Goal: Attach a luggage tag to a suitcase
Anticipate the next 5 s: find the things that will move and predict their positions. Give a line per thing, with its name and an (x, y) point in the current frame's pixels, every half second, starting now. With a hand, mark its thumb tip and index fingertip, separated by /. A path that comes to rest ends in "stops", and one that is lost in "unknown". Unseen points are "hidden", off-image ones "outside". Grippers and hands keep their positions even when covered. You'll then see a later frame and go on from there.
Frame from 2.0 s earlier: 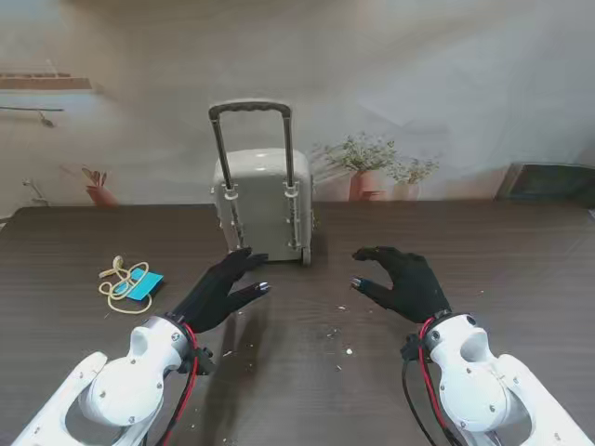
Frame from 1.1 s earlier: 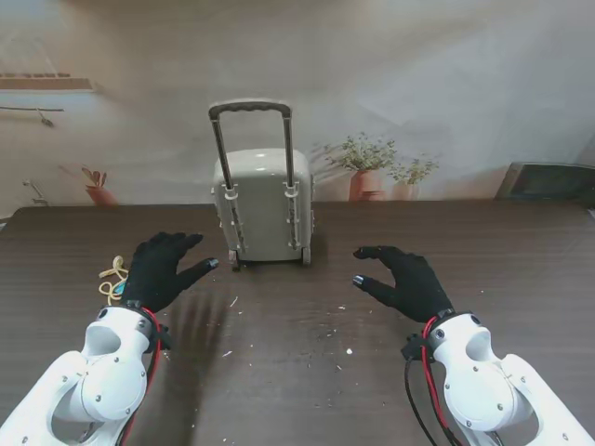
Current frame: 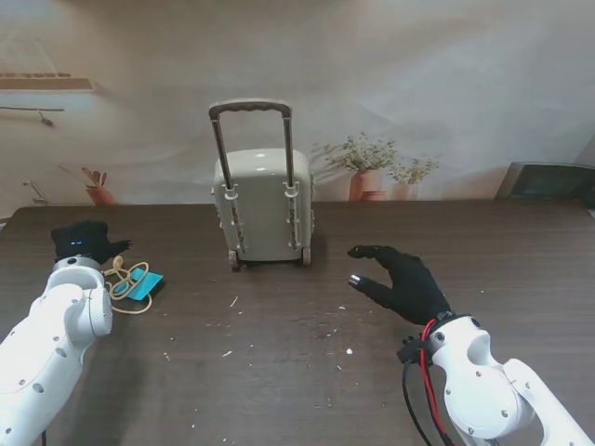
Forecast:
blue luggage tag with cord loop: (136, 284) (136, 284) (136, 284) (136, 284) (140, 283) (140, 283) (166, 293) (199, 308) (210, 309) (271, 310) (257, 314)
left hand: (130, 243)/(106, 226) (132, 255)/(113, 239) (133, 261)/(115, 249) (127, 262)/(120, 253) (128, 253)/(121, 244) (125, 236)/(116, 229) (146, 199)/(136, 191) (169, 161)/(155, 152) (205, 135)/(193, 123) (232, 118)/(218, 104) (250, 113)/(235, 99)
right hand: (351, 280)/(349, 253) (345, 283)/(343, 256) (341, 285)/(339, 258) (338, 286)/(337, 261) (337, 285)/(336, 260) (333, 286)/(329, 260) (329, 288)/(325, 262) (328, 289)/(323, 263) (318, 289)/(314, 262) (306, 292)/(305, 263) (296, 293)/(297, 265)

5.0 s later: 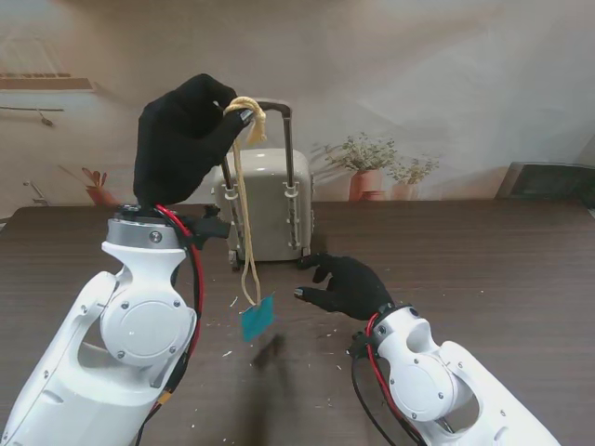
blue luggage tag with cord loop: (257, 314) (268, 313) (276, 324) (277, 333) (295, 316) (289, 290) (279, 267) (277, 262) (275, 261) (271, 263) (268, 268)
left hand: (250, 113)/(235, 99) (255, 115)/(241, 101) (263, 116)/(249, 102) (258, 101)/(244, 88) (252, 61)/(238, 47) (270, 21)/(256, 13) (276, 16)/(264, 2) (273, 25)/(263, 10) (265, 18)/(256, 4) (259, 35)/(249, 22) (261, 59)/(247, 39)
right hand: (296, 293)/(297, 265) (277, 295)/(276, 272) (263, 306)/(262, 292) (262, 306)/(268, 293) (277, 279)/(285, 267) (269, 251)/(279, 237) (259, 222)/(269, 207) (254, 213)/(265, 199) (251, 212)/(263, 197) (248, 215)/(260, 199) (244, 219)/(256, 202)

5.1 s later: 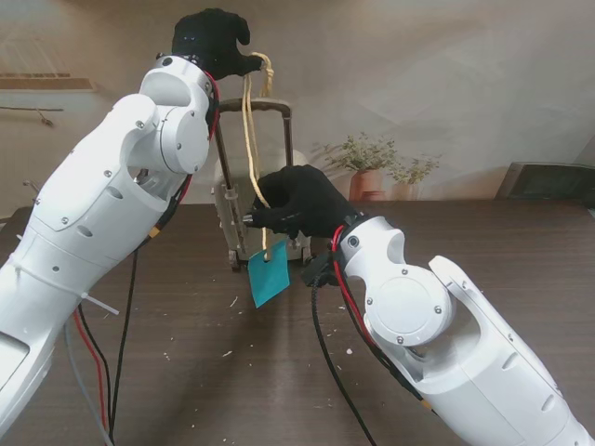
blue luggage tag with cord loop: (268, 269) (268, 270) (268, 270) (267, 267) (263, 261) (257, 254) (254, 254) (252, 256) (256, 255) (260, 251) (267, 245)
left hand: (262, 63)/(246, 42) (264, 69)/(246, 49) (267, 58)/(246, 43) (256, 62)/(231, 51) (220, 119)/(202, 107) (223, 177)/(214, 159) (250, 204)/(239, 180) (256, 202)/(240, 177) (257, 185)/(238, 158) (261, 170)/(240, 140) (267, 160)/(247, 134)
right hand: (244, 219)/(256, 203) (244, 219)/(256, 203) (244, 219)/(256, 203) (242, 217)/(254, 200) (236, 207)/(249, 190) (224, 196)/(241, 178) (218, 198)/(235, 178) (216, 208)/(230, 184) (218, 212)/(233, 187) (226, 214)/(241, 188) (234, 216)/(248, 190)

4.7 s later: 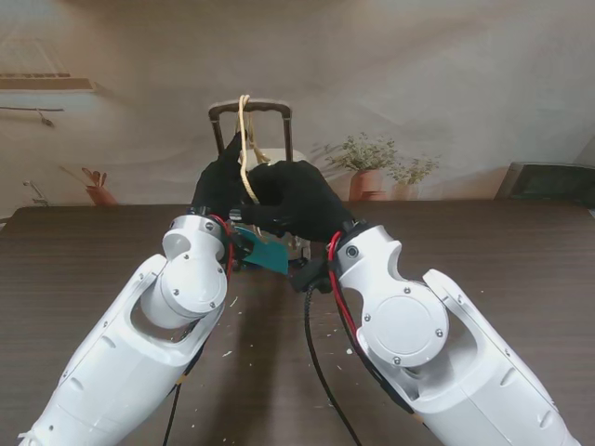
blue luggage tag with cord loop: (261, 248) (272, 242) (270, 251) (263, 260) (279, 261) (281, 257) (282, 254) (280, 255) (269, 249) (271, 250) (262, 252)
left hand: (263, 165)/(242, 133) (270, 156)/(251, 134) (274, 151)/(258, 140) (275, 151)/(261, 145) (271, 156)/(255, 153) (263, 159)/(249, 154) (254, 156)/(241, 154) (247, 154)/(235, 153) stops
right hand: (231, 215)/(245, 189) (236, 217)/(250, 191) (238, 220)/(252, 193) (239, 221)/(253, 193) (255, 199)/(269, 181) (265, 182)/(279, 169) (272, 178)/(284, 167) (273, 180)/(283, 169) (266, 196)/(280, 178) (277, 201)/(293, 168) (289, 197)/(307, 158)

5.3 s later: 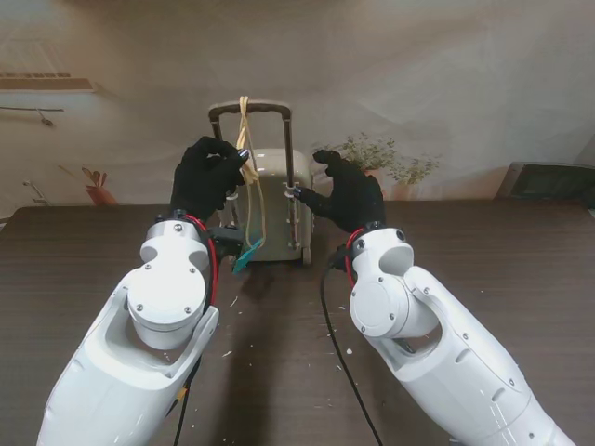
blue luggage tag with cord loop: (247, 252) (264, 251) (255, 257) (257, 256) (257, 253) (254, 241) (249, 222) (246, 197) (248, 162) stops
left hand: (247, 153)/(235, 151) (246, 157)/(234, 154) (247, 160)/(236, 158) (248, 164)/(237, 162) (247, 171)/(235, 169) (246, 193)/(234, 190) (250, 225)/(239, 222) (258, 260)/(248, 257) (264, 284)/(254, 279) (262, 301)/(251, 293) (261, 282)/(246, 276)
right hand: (293, 191)/(313, 155) (281, 192)/(293, 148) (270, 191)/(274, 149) (266, 192)/(266, 156) (270, 194)/(268, 162) (274, 193)/(268, 164) (276, 193)/(268, 164) (276, 192)/(268, 164) (277, 192)/(272, 163) (278, 192)/(275, 163) (280, 193)/(278, 162)

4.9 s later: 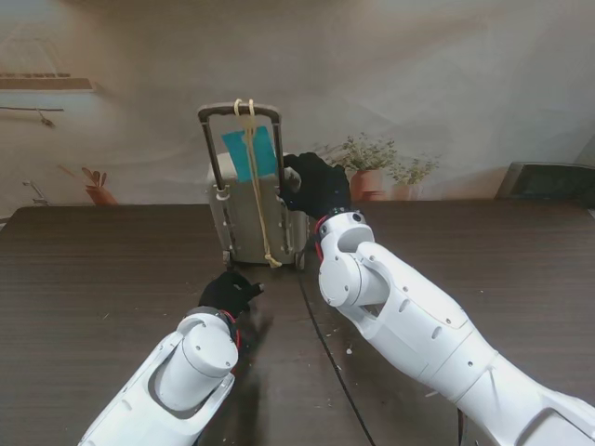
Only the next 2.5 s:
left hand: (262, 287)/(247, 281) (254, 260)/(240, 253) (250, 255)/(237, 239) (246, 276)/(236, 234) (250, 297)/(247, 256) (258, 302)/(256, 266)
right hand: (279, 192)/(278, 163) (285, 194)/(281, 161) (303, 201)/(296, 165) (333, 230)/(327, 195) (337, 291)/(335, 254) (348, 304)/(348, 269)

